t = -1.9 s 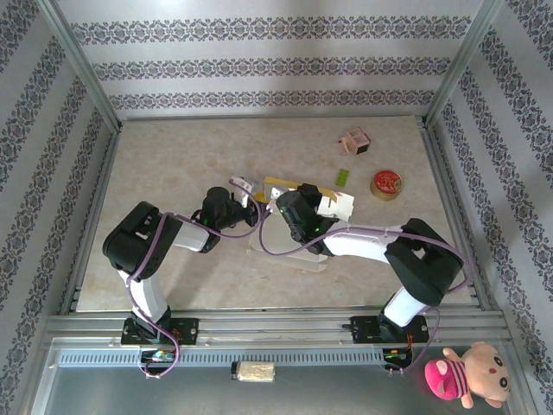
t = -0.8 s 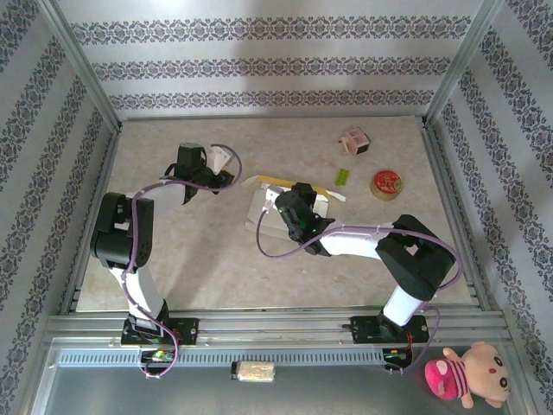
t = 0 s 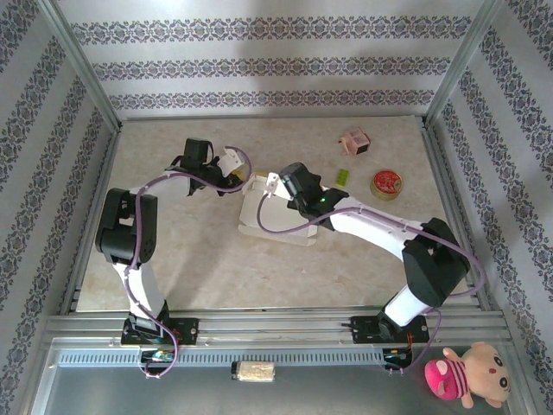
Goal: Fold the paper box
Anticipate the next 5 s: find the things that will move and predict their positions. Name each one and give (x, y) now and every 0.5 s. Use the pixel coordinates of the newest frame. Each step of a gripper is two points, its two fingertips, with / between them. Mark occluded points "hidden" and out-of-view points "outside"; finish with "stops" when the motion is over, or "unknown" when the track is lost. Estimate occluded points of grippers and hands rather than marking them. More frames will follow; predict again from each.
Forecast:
yellow and white paper box: (280, 209) (278, 222) (282, 234) (285, 237) (284, 236) (281, 234) stops
robot's left gripper: (242, 173)/(246, 181) (244, 183)/(248, 191) (246, 190)/(249, 199) (249, 190)/(254, 200) (251, 198)/(257, 206) (249, 203)/(257, 209) (253, 201)/(261, 207) (250, 200)/(263, 211) (218, 176)/(239, 191) (203, 188)/(222, 197) (221, 191)/(230, 196)
robot's right gripper: (299, 182)/(299, 181) (296, 188)/(296, 187) (296, 192)/(296, 192) (297, 191)/(297, 190) (296, 190)/(296, 190) (295, 189)/(295, 188) (293, 190)/(293, 190) stops

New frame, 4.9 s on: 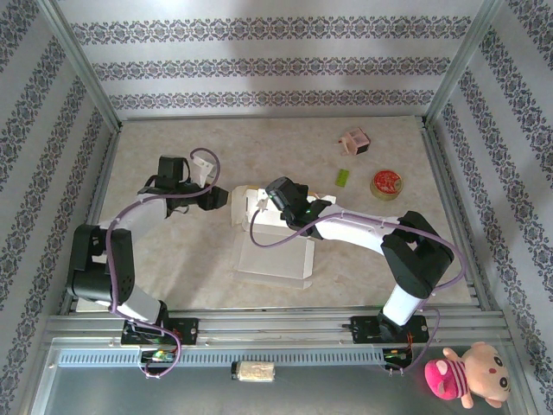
yellow and white paper box: (277, 236) (277, 236) (277, 236) (277, 236) (277, 233) (275, 220) (275, 218) (276, 218) (275, 216) (273, 215) (275, 208)
robot's left gripper: (219, 190)/(229, 195) (227, 195)/(237, 201) (236, 202)/(245, 209) (235, 201)/(248, 212) (191, 172)/(215, 188) (213, 179)/(223, 196) (226, 180)/(230, 195) (234, 186)/(237, 199) (238, 187)/(242, 199) (242, 187)/(247, 196) (239, 186)/(247, 194)
robot's right gripper: (291, 192)/(291, 191) (291, 192)/(291, 191) (291, 192)/(291, 191) (291, 192)/(291, 191) (291, 190)/(291, 189) (286, 179)/(287, 178) stops

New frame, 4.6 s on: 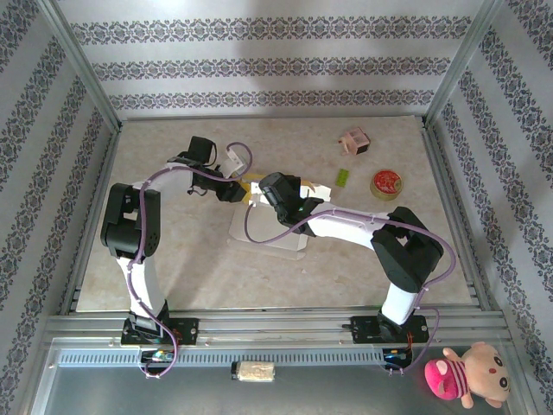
yellow and white paper box: (273, 214) (274, 207) (272, 202) (274, 199) (270, 195) (265, 189) (257, 193) (246, 210) (244, 214) stops
robot's left gripper: (241, 186)/(247, 194) (240, 185)/(248, 194) (243, 176)/(251, 186) (246, 173)/(254, 184) (247, 166)/(254, 177) (247, 160)/(255, 171) (195, 124)/(218, 124) (191, 174)/(212, 167) (191, 200)/(212, 193) stops
robot's right gripper: (286, 180)/(286, 180) (286, 181)/(286, 180) (285, 177)/(285, 177) (289, 175)/(289, 174) (291, 169)/(291, 167) (291, 166)/(291, 165) (275, 176)/(276, 175) (277, 189)/(289, 184) (286, 187)/(300, 182) (286, 193)/(294, 193) (286, 198)/(290, 197)

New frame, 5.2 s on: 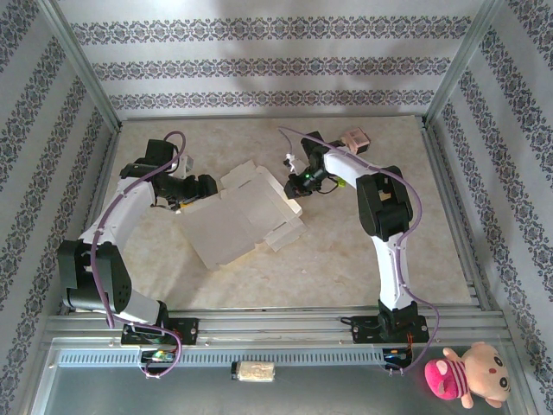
yellow and white paper box: (240, 214) (250, 209) (260, 205) (263, 203) (261, 202) (259, 201) (260, 201) (260, 201) (258, 199) (255, 196) (253, 196)
robot's left gripper: (194, 201)/(215, 193) (191, 199)/(214, 192) (189, 170)/(211, 172) (185, 171)/(204, 180) (193, 169)/(206, 179) (208, 166)/(217, 177) (220, 170)/(227, 182) (224, 170)/(231, 182) (227, 166)/(235, 176) (233, 167)/(236, 169) (236, 169)/(236, 170)
robot's right gripper: (287, 198)/(289, 198) (285, 191)/(285, 191) (278, 176)/(278, 175) (272, 161)/(272, 161) (271, 164)/(271, 164) (271, 165)/(271, 165) stops

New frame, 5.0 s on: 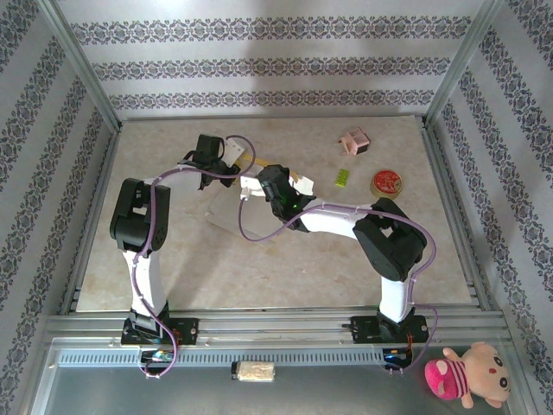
yellow and white paper box: (253, 196) (253, 196) (252, 196) (251, 196) (243, 197) (239, 196) (239, 195) (239, 195) (239, 195) (264, 203) (289, 197)
robot's left gripper: (236, 169)/(236, 170) (235, 169)/(236, 170) (233, 172)/(233, 172) (225, 171)/(234, 177) (182, 164)/(213, 169) (173, 177)/(197, 162) (181, 160)/(202, 145) (185, 148)/(208, 138) (186, 148)/(210, 142) (187, 138)/(211, 141) (205, 133)/(226, 143)
robot's right gripper: (273, 169)/(273, 168) (272, 169)/(272, 169) (271, 170)/(271, 169) (269, 169)/(269, 168) (253, 163)/(253, 162) (244, 173)/(243, 167) (246, 159)/(260, 135) (294, 159)/(317, 159) (277, 175)/(292, 174) (282, 171)/(283, 170) (279, 165)/(279, 164)

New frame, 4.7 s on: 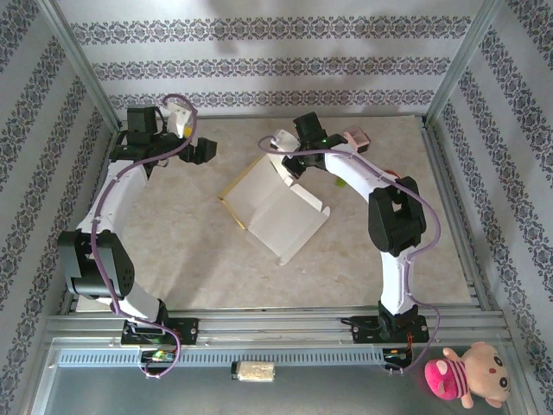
yellow and white paper box: (274, 206) (299, 191) (300, 190) (302, 189) (298, 190) (294, 190) (286, 192) (283, 195) (280, 200) (274, 214) (272, 219)
robot's left gripper: (193, 132)/(216, 144) (218, 147)/(235, 145) (240, 183)/(252, 174) (252, 181)/(261, 171) (262, 177)/(269, 168) (256, 174)/(262, 171) (246, 173)/(253, 173) (245, 175)/(252, 176) stops
robot's right gripper: (286, 164)/(286, 163) (272, 158)/(272, 157) (271, 158)/(271, 157) (271, 157)/(271, 156) (272, 156)/(273, 155) (269, 164)/(275, 157) (290, 139)/(305, 140) (264, 140)/(272, 151) (255, 154)/(259, 159) (264, 161)/(270, 168) (293, 178)/(303, 178)

